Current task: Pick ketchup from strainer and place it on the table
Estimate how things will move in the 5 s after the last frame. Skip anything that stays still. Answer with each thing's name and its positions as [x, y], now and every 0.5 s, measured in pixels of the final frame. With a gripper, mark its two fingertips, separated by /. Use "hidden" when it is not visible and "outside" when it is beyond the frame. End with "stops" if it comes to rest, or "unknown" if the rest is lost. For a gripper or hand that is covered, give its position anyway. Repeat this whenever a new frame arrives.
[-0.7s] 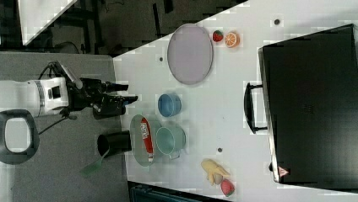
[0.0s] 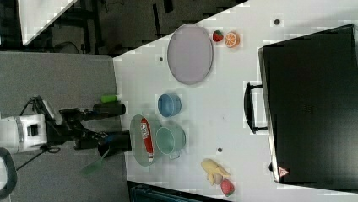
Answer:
red ketchup bottle: [147, 138] [147, 138] [147, 138] [147, 138] [145, 138] [142, 140] [138, 141] [136, 130] [134, 118] [134, 107] [179, 105]
black two-finger gripper: [102, 114]/[114, 137] [101, 134]/[108, 139] [109, 138]/[116, 136] [126, 135]/[134, 133] [141, 133]/[149, 132] [138, 135]/[148, 134] [136, 137]/[147, 135] [134, 126]/[146, 124] [132, 113]/[145, 112] [132, 102]/[146, 100] [176, 102]/[192, 101]

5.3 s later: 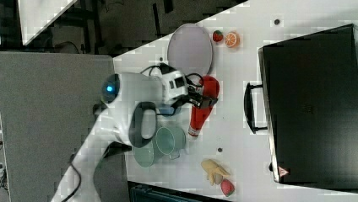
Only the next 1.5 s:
red ketchup bottle: [204, 104] [205, 118] [206, 120] [208, 118]
black two-finger gripper: [201, 103]/[218, 101] [201, 114]/[217, 114] [182, 104]/[198, 110] [156, 87]/[172, 99]

